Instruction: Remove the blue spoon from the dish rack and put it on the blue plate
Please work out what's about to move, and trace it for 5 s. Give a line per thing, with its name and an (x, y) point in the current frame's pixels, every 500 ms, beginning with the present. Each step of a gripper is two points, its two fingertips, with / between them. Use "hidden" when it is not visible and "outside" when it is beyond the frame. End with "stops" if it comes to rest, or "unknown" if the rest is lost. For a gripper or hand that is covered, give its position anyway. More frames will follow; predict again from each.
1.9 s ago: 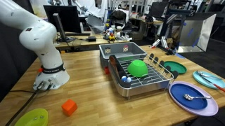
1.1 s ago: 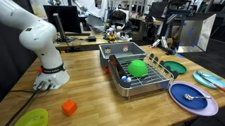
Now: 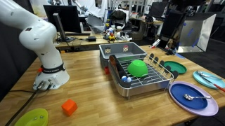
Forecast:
blue-handled spoon: (124, 84) (124, 84) (124, 84) (124, 84) (124, 84) (124, 84) (124, 84) (124, 84) (124, 84) (123, 82) (122, 72)
black robot gripper: (161, 48)/(162, 42) (160, 48)/(160, 41) (154, 52)/(155, 45) (140, 70)/(140, 59) (128, 78)/(129, 67) (128, 82)/(127, 70) (127, 85)/(125, 74) (126, 84)/(123, 76) (125, 81)/(124, 77) (124, 78)/(124, 76) (123, 68)/(123, 66)

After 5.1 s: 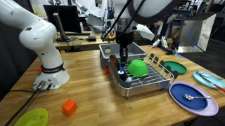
blue-handled spoon: (121, 71) (120, 59) (133, 50) (154, 49) (166, 53) (178, 57) (186, 64) (192, 74) (194, 77) (193, 78) (191, 82)
black robot gripper: (123, 66)/(122, 64) (121, 53)/(121, 51) (135, 44)/(135, 43) (158, 44)/(157, 42) (170, 47)/(169, 46) (183, 51)/(181, 49) (192, 58)/(189, 57) (198, 68)/(195, 66) (200, 71)/(197, 69) (200, 72)/(197, 70) (197, 75)/(194, 73)

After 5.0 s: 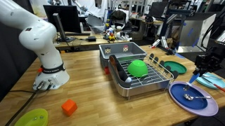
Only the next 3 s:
blue-handled spoon: (191, 82) (190, 83) (189, 83) (185, 82) (183, 82) (184, 84) (185, 87)
black robot gripper: (197, 75)/(194, 73) (196, 76)/(193, 74) (195, 76)/(192, 74) (191, 75)/(189, 73) (191, 75)/(187, 72) (194, 74)/(186, 69) (196, 73)/(186, 66)

